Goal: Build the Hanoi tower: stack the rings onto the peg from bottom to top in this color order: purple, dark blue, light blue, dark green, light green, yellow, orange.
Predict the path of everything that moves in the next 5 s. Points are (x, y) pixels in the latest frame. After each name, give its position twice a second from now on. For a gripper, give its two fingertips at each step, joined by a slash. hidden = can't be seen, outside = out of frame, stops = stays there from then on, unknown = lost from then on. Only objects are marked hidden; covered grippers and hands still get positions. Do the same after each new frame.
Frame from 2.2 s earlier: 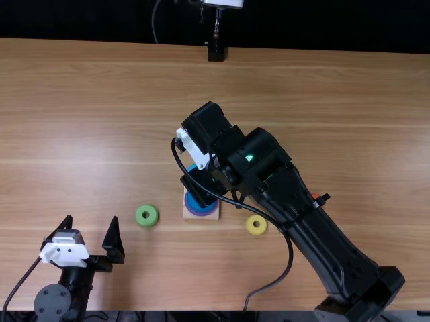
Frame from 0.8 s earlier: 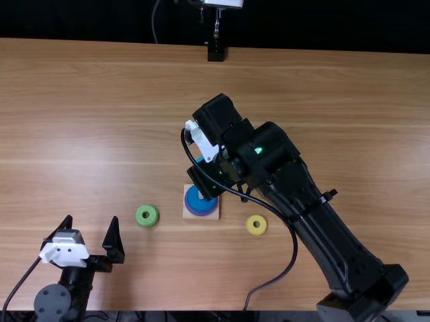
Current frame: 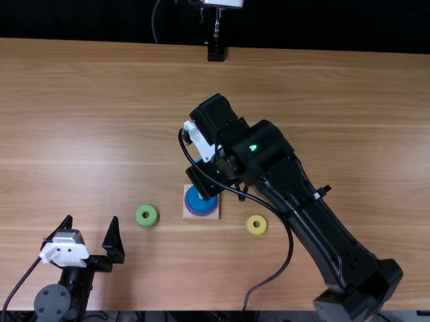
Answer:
light blue ring: (205, 172) (202, 174) (202, 175) (202, 176) (202, 188) (202, 195) stops
robot's right gripper: (194, 183)/(218, 166) (191, 186)/(215, 168) (191, 186)/(214, 168) (190, 187)/(213, 170) (186, 189)/(216, 167) (179, 168)/(214, 143) (227, 131)/(264, 119) (253, 151)/(288, 141) (253, 156)/(289, 145) (254, 171)/(288, 160) (253, 175)/(287, 165)

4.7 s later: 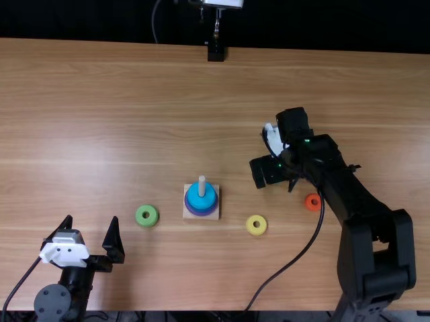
robot's right gripper: (253, 174)/(287, 164) (253, 177)/(286, 167) (259, 175)/(280, 169) (259, 163)/(280, 155) (248, 170)/(270, 158) (222, 166)/(244, 149) (208, 172)/(229, 153) (195, 181)/(216, 161) (193, 183)/(214, 163) (189, 188)/(210, 168) (191, 192)/(211, 172)

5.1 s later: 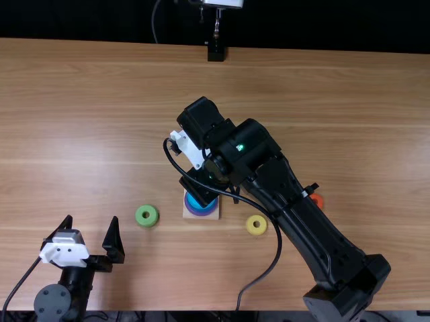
robot's right gripper: (190, 192)/(211, 172) (190, 191)/(211, 171) (186, 186)/(207, 166) (191, 182)/(212, 163) (192, 185)/(213, 166) (193, 185)/(214, 166) (192, 185)/(214, 167) (193, 185)/(214, 166) (187, 190)/(208, 171) stops

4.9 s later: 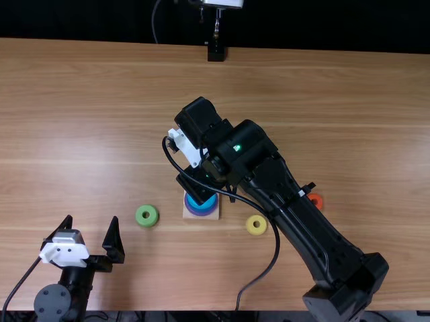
robot's right gripper: (186, 189)/(207, 170) (186, 189)/(207, 170) (186, 189)/(207, 170) (190, 186)/(211, 167) (189, 186)/(211, 167) (186, 188)/(213, 165) (166, 165)/(197, 138) (230, 89)/(278, 66) (313, 144)/(370, 131) (329, 202)/(380, 202) (322, 212)/(369, 214)

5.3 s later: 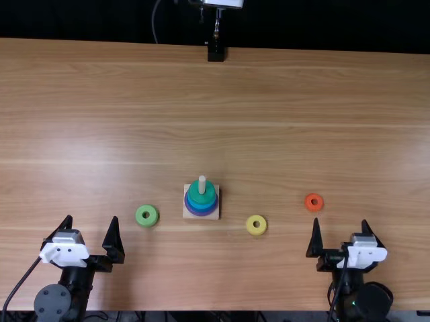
robot's left gripper: (73, 216)/(116, 217) (73, 216)/(116, 217) (73, 216)/(116, 217) (73, 216)/(116, 217) (69, 210)/(116, 217) (70, 182)/(120, 194) (103, 177)/(145, 192) (124, 193)/(161, 210) (124, 202)/(160, 216) (126, 208)/(161, 222) (127, 210)/(162, 225)

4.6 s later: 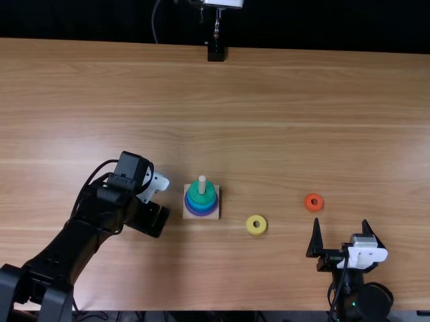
robot's left gripper: (126, 208)/(162, 223) (127, 209)/(162, 225) (130, 211)/(150, 220) (122, 197)/(145, 205) (138, 169)/(164, 177) (171, 166)/(197, 175) (186, 171)/(211, 181) (189, 173)/(214, 183) (190, 173)/(216, 183) (182, 163)/(220, 174) (127, 118)/(174, 124)

